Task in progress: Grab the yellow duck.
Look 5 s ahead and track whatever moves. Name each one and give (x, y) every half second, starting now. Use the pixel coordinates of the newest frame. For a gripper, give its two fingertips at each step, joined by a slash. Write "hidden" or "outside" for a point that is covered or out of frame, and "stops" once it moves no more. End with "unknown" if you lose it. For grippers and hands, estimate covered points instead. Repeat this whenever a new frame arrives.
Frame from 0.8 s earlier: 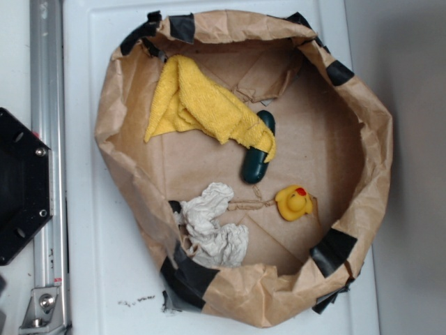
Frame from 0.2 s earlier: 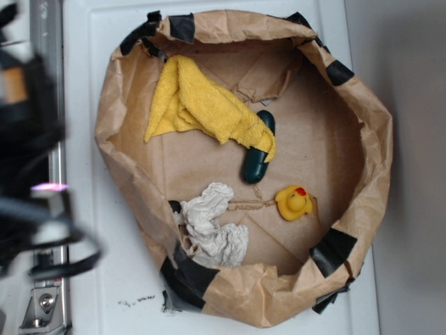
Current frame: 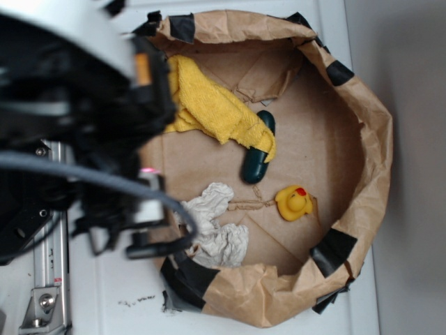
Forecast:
yellow rubber duck: (293, 202) (293, 202) (293, 202) (293, 202) (293, 202) (293, 202) (294, 203) (297, 204) (307, 200) (325, 187) hidden
black robot gripper: (111, 126)/(167, 119) (183, 126)/(241, 121) (226, 126)/(286, 122) (250, 132)/(306, 128) (273, 147)/(327, 143) (276, 160)/(330, 158) (282, 168)/(335, 167) (287, 176)/(340, 177) (280, 191)/(333, 195) (268, 222)/(321, 231) (271, 207)/(324, 214)

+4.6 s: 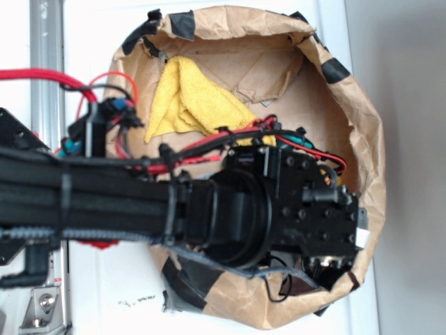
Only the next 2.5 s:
yellow rubber duck: (325, 187) hidden hidden hidden (315, 184) (317, 181)
black robot gripper: (268, 223)/(321, 232) (272, 203)/(325, 209) (276, 183)/(330, 186) (280, 175)/(334, 178) (291, 177)/(343, 180) (301, 177)/(336, 179)

